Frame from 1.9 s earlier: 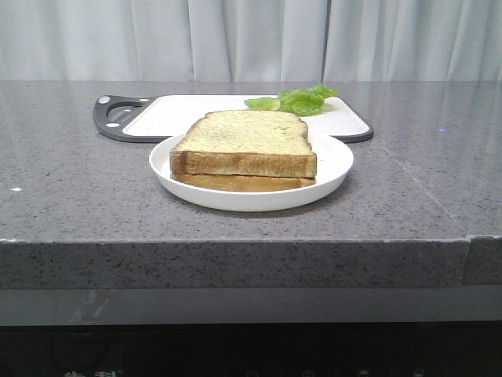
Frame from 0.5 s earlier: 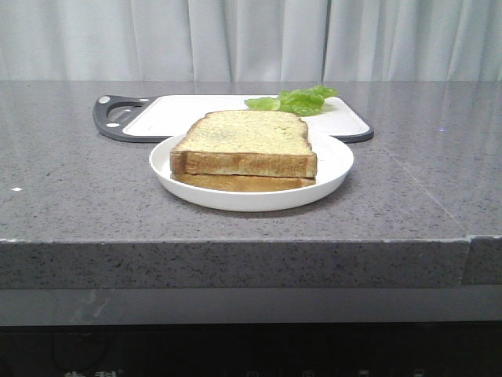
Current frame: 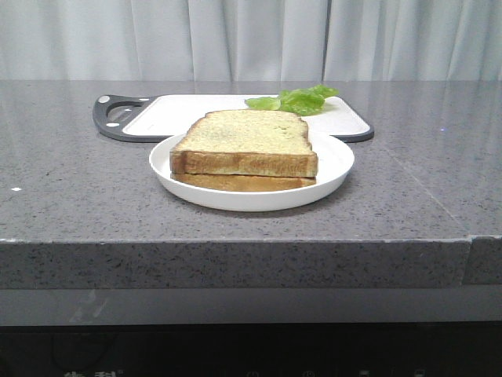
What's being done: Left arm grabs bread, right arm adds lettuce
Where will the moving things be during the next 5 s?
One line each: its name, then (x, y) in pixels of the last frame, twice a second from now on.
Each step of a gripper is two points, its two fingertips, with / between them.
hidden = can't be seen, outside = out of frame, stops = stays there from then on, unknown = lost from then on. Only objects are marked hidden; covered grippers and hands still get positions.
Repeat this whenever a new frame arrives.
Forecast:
top bread slice: (244, 143) (244, 143) (244, 143) (244, 143) (244, 143) (244, 143) (244, 143) (244, 143) (224, 122) (91, 29) (12, 42)
robot's left gripper: outside outside outside outside (0, 37)/(48, 20) (157, 108)/(198, 89) (191, 136)/(229, 118) (207, 139)/(218, 134) (201, 97)/(204, 95) outside outside
robot's right gripper: outside outside outside outside outside outside outside outside outside outside (456, 1)/outside

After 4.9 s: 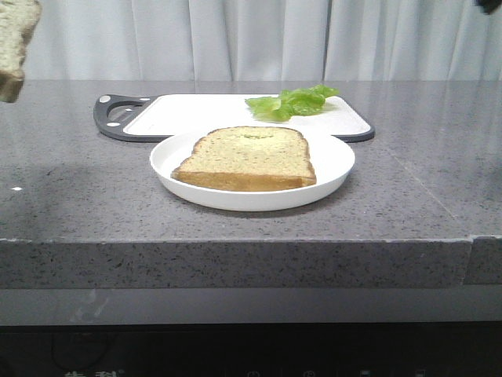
top bread slice: (13, 43) (10, 40) (8, 36) (6, 33) (6, 33) (6, 33) (6, 33) (6, 33) (6, 33) (6, 31) (5, 26)
green lettuce leaf: (291, 103) (291, 103) (291, 103) (291, 103) (297, 70) (304, 37) (300, 35) (283, 76) (265, 118) (256, 140) (256, 140)
robot's right gripper: outside (369, 32)/(410, 54) (315, 72)/(347, 91) (300, 88)/(321, 104) (307, 81)/(309, 83) outside outside (248, 17)/(250, 21) (263, 101)/(270, 112) (288, 104)/(316, 124) (402, 41)/(439, 50)

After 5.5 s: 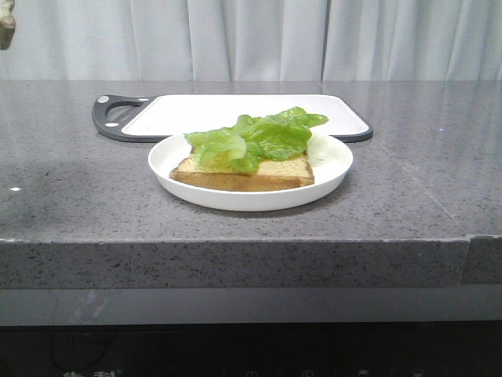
top bread slice: (5, 22) (19, 6) (199, 14) (227, 71) (249, 119) stops
robot's left gripper: outside outside outside (216, 77)/(218, 75) (199, 111)/(220, 87) (96, 56)/(129, 29) outside outside outside outside outside

